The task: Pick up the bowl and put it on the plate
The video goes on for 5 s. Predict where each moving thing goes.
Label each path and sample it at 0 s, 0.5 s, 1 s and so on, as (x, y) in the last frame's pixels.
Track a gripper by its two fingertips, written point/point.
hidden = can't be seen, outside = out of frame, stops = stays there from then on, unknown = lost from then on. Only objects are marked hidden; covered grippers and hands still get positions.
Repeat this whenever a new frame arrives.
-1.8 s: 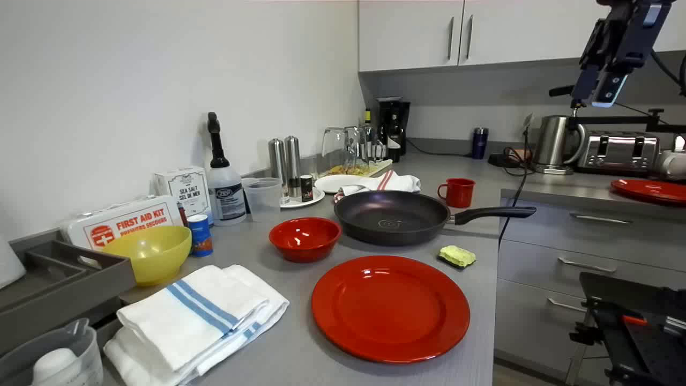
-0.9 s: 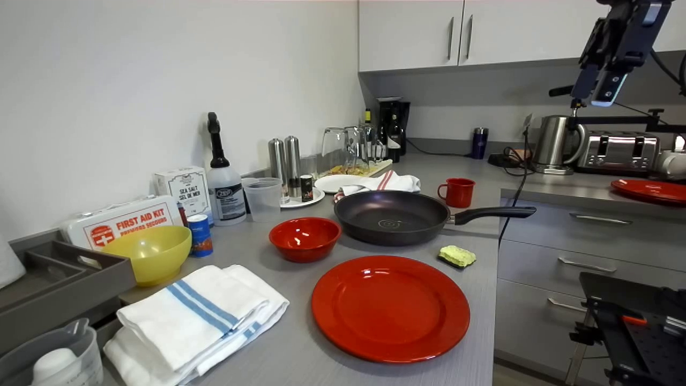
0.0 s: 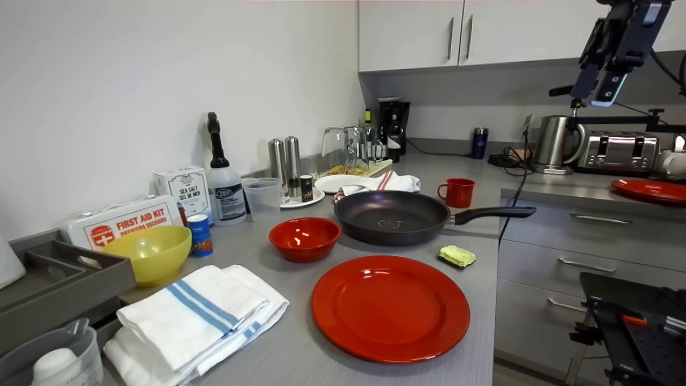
gripper: (579, 98)/(597, 106) (578, 99)/(596, 106) (548, 118)/(561, 128) (497, 147)/(496, 159) (447, 138)/(432, 144) (405, 126)/(381, 127) (392, 142)/(356, 143) (385, 158)/(343, 159) (381, 176)/(339, 177) (377, 193)/(336, 195) (373, 212)/(333, 215)

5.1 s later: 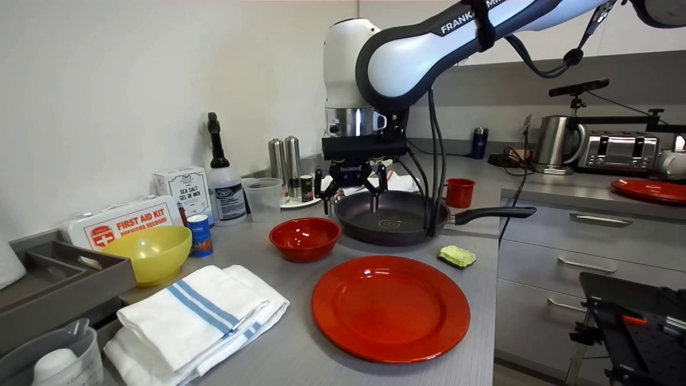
gripper: (372, 213)/(332, 217) (365, 213)/(325, 215) (360, 214)/(320, 215) (359, 213)/(320, 214) (359, 213)/(320, 214) (361, 220)/(322, 221) (353, 235)/(315, 234) (344, 236)/(306, 233) (345, 236)/(307, 234) (350, 239)/(313, 238) (347, 247)/(324, 248)

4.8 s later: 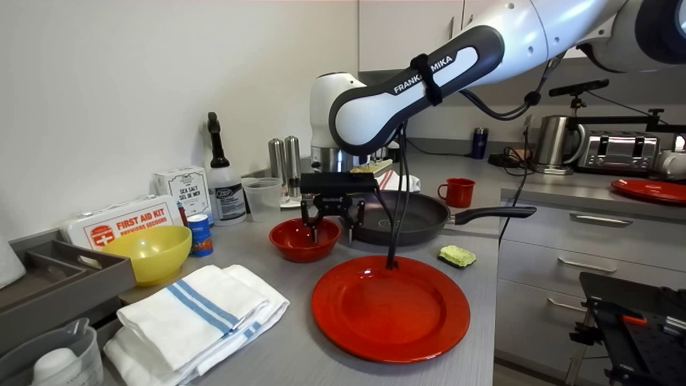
red bowl: (304, 239) (301, 239) (297, 239) (289, 226) (289, 194) (301, 174) (319, 177) (325, 180) (322, 189) (335, 204) (358, 223)
gripper: (350, 244)/(319, 244) (341, 248)/(331, 249) (333, 242)/(329, 242) (325, 231)/(322, 231) (321, 196)/(318, 196) (341, 174)/(338, 173) (358, 180)/(355, 180) (357, 185)/(354, 184) (355, 192)/(352, 192) (373, 208)/(370, 207) (397, 222)/(393, 221)

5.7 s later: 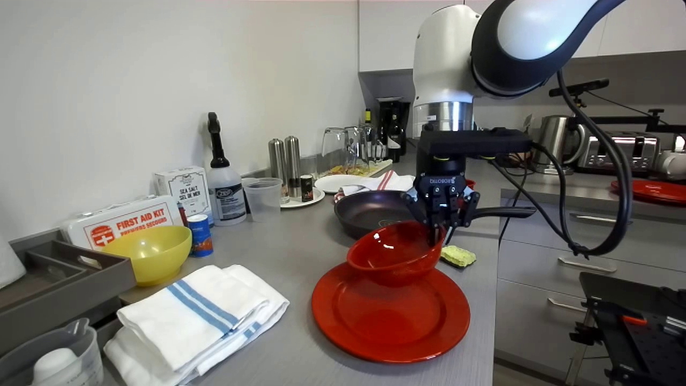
red bowl: (396, 253) (397, 260) (413, 279) (414, 284) (411, 288) (409, 292) (406, 295) stops
gripper: (440, 251)/(435, 251) (441, 259)/(436, 259) (455, 277)/(451, 277) (452, 285)/(448, 285) (444, 284)/(440, 284) (442, 290)/(438, 290) (439, 297)/(436, 297) (442, 294)/(419, 292) (440, 275)/(401, 271) (420, 238)/(382, 233) (422, 215)/(382, 208)

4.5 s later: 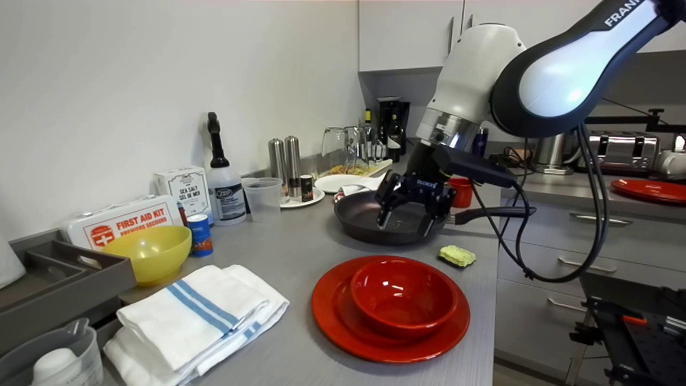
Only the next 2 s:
gripper: (419, 236)/(381, 230) (422, 214)/(382, 207) (423, 210)/(388, 211) (422, 199)/(394, 208) (425, 195)/(399, 205)

